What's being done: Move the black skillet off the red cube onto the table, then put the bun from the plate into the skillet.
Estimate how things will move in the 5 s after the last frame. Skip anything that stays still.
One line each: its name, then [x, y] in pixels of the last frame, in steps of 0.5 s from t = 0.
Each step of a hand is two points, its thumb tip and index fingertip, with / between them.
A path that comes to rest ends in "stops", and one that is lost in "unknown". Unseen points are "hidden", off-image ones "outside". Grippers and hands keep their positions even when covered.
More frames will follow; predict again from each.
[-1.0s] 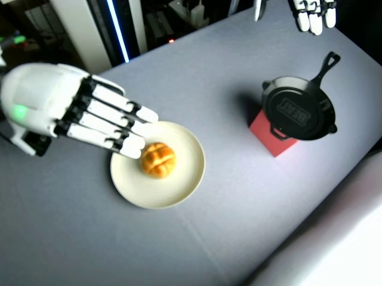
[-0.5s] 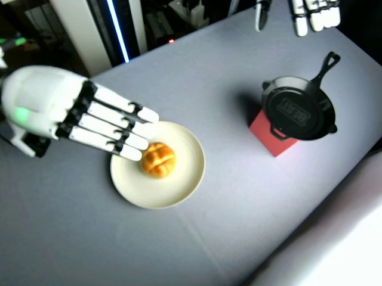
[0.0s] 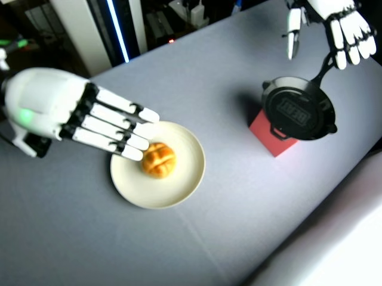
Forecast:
black skillet: [299, 105] [299, 105] [299, 105] [299, 105] [300, 104] [296, 97] [293, 90] [273, 76] [232, 55] [220, 61] [220, 77]
left white robot hand: [125, 104]/[158, 119] [127, 107]/[158, 122] [127, 107]/[158, 123] [127, 106]/[158, 124] [127, 104]/[158, 124] [126, 105]/[157, 125] [126, 106]/[156, 126] [125, 106]/[156, 126] [125, 108]/[153, 127] stops
right white robot hand: [291, 58]/[341, 67] [301, 74]/[343, 91] [300, 79]/[331, 99] [305, 77]/[328, 92] [310, 75]/[325, 85] [304, 68]/[320, 77] [298, 61]/[314, 69] [289, 51]/[300, 60] [266, 35]/[273, 46] [255, 40]/[260, 54] [250, 49]/[254, 62]

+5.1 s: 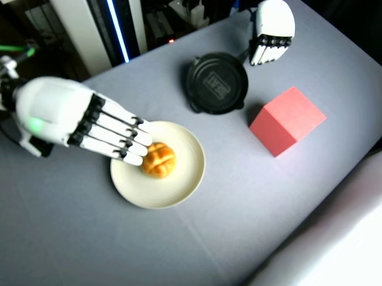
black skillet: [220, 80] [218, 95] stops
golden bun: [158, 160] [158, 160] [158, 160] [158, 160] hidden hidden hidden [208, 92] [214, 93] [221, 94] [221, 94]
left white robot hand: [124, 110]/[152, 128] [124, 110]/[152, 129] [125, 114]/[155, 133] [152, 142]/[178, 150] [151, 145]/[174, 153] [155, 142]/[176, 149] [183, 111]/[206, 115] [207, 86]/[232, 88] [212, 84]/[242, 84] [209, 78]/[239, 84] [169, 78]/[207, 98]
right white robot hand: [249, 51]/[253, 64] [242, 55]/[258, 72] [244, 41]/[274, 57] [242, 32]/[275, 38] [243, 33]/[276, 39] [243, 32]/[277, 40] [242, 30]/[281, 37] [241, 28]/[285, 35] [241, 26]/[286, 34] [242, 25]/[287, 34] [246, 23]/[292, 31]

